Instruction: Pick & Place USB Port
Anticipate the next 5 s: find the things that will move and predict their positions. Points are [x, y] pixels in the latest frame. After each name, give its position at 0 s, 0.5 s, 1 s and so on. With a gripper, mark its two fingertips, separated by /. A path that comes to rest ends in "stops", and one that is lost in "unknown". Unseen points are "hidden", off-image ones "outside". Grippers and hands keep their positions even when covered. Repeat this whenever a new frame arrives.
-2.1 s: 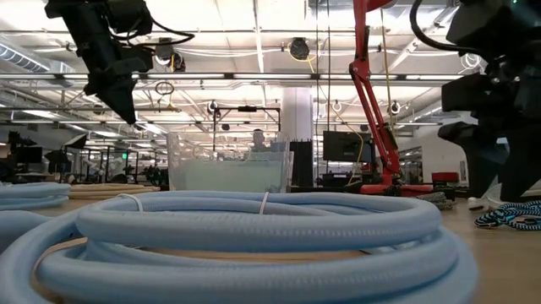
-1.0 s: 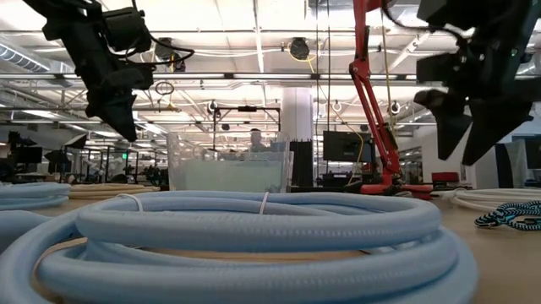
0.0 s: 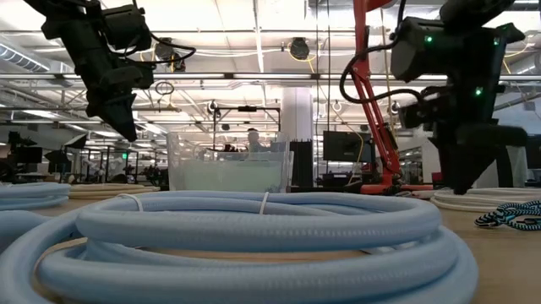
white coiled cable: [488, 200] [488, 200] [488, 199] [491, 196] [490, 200] [489, 201] [489, 201] [490, 201] [464, 171] [351, 113] [273, 93]
robot's left gripper: [137, 140]/[138, 139] [136, 140]/[137, 140] [137, 140]/[138, 139] [137, 140]/[138, 139] [137, 139]/[138, 139] [137, 139]/[138, 139] [137, 139]/[138, 139] [137, 139]/[138, 139] [144, 140]/[145, 139] [159, 143]/[160, 142] [182, 122]/[183, 121]
robot's right gripper: [457, 182]/[448, 173] [488, 140]/[481, 133] [503, 179]/[505, 173] [505, 189]/[509, 181] [502, 189]/[507, 183] [487, 173]/[492, 167] [495, 182]/[499, 176] [514, 193]/[515, 193] [490, 168]/[491, 168] [336, 104]/[337, 106] [280, 95]/[282, 97]

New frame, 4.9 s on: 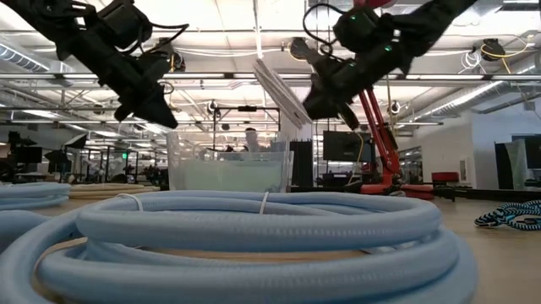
white coiled cable: [282, 94] [233, 92] [232, 141] [230, 152] [228, 160] [228, 167] [228, 173] stops
robot's left gripper: [179, 125]/[180, 124] [181, 123]/[182, 122] [164, 137]/[165, 137] [165, 136]/[166, 136] [165, 136]/[166, 136] [165, 136]/[166, 136] [170, 132]/[171, 131] [181, 121]/[182, 120] [182, 122]/[183, 121] [178, 127]/[178, 126] [175, 112]/[176, 111]
robot's right gripper: [294, 107]/[295, 108] [252, 98]/[254, 99] [257, 137]/[259, 137] [257, 142]/[259, 143] [266, 157]/[268, 158] [266, 158]/[271, 159] [254, 151]/[261, 153] [249, 131]/[256, 133] [260, 93]/[263, 97] [386, 58]/[387, 59] [403, 68]/[404, 68]

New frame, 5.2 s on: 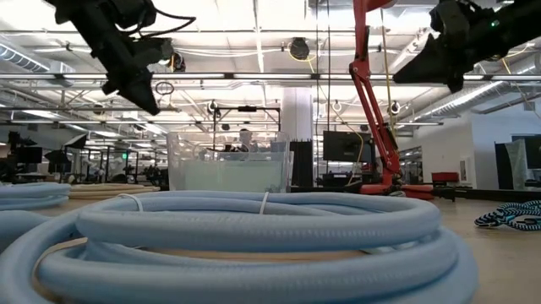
beige coiled cable: [110, 192] [110, 192] [110, 192] [110, 192] [110, 192] [110, 192] [110, 192] [109, 192] [108, 192] [120, 163] [178, 112]
robot's left gripper: [158, 114]/[159, 113] [122, 125]/[122, 124] [144, 104]/[144, 103] [129, 119]/[128, 119] [129, 165]/[124, 172] [117, 177]/[114, 179] [118, 179]/[114, 181] [110, 192]/[107, 194] [103, 204]/[101, 206] [113, 177]/[112, 178] [184, 107]/[184, 107]

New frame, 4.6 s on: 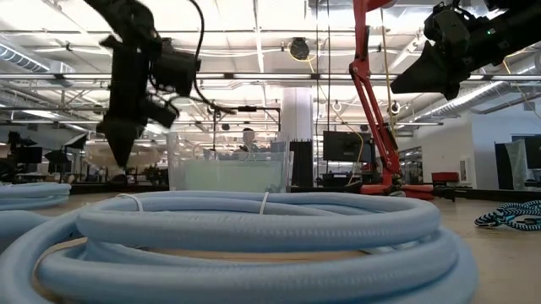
beige coiled cable: [123, 155] [191, 101] [217, 131] [238, 155] hidden hidden hidden hidden hidden hidden hidden
robot's left gripper: [119, 161]/[118, 162] [196, 104]/[196, 104] [228, 142]/[228, 143] [244, 154]/[243, 154] [244, 167]/[244, 167] [242, 182]/[242, 182] [244, 182]/[244, 183] [247, 173]/[246, 174] [245, 163]/[245, 163] [256, 99]/[255, 97] [229, 67]/[226, 63]

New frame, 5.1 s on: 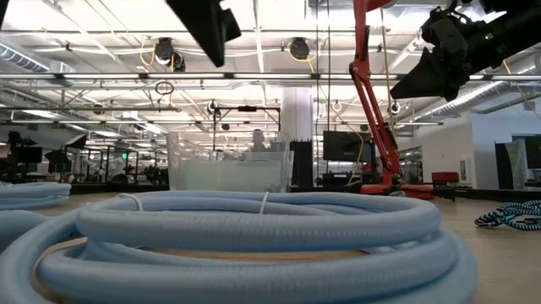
black-and-white braided cable: [382, 200] [382, 200] [382, 200] [382, 200] [382, 200] [382, 200] [382, 200] [363, 171] [340, 135] [316, 99] [324, 15]
clear plastic bin: [228, 165] [228, 165] [228, 165] [228, 165] [228, 165] [228, 165] [228, 165] [221, 165] [212, 165] [204, 165] [204, 165]
robot's left gripper: [220, 68]/[216, 63] [210, 101]/[208, 101] [258, 72]/[259, 71] [248, 73]/[250, 73] [241, 70]/[242, 70] [240, 70]/[242, 69] [241, 69]/[242, 68] [241, 68]/[243, 68] [245, 61]/[248, 61] [205, 16]/[209, 15] [215, 8]/[215, 4]
robot's right gripper: [390, 83]/[391, 85] [390, 83]/[391, 85] [393, 91]/[393, 93] [393, 135]/[389, 136] [386, 166]/[371, 158] [406, 182]/[388, 173] [409, 206]/[389, 194] [401, 204]/[389, 195] [372, 176]/[371, 175] [323, 100]/[323, 100] outside

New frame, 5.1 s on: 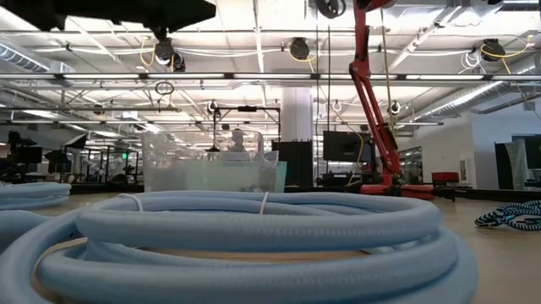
black-and-white braided cable: [327, 1] [317, 2] [317, 2] [317, 2] [316, 2] [314, 2] [306, 4] [304, 7] [305, 7] [285, 19] [201, 72]
robot's left gripper: [216, 7]/[216, 4] outside outside outside outside outside outside outside outside outside [217, 68]/[217, 67]
robot's right gripper: outside outside outside outside outside outside outside outside outside outside [323, 18]/[325, 20]

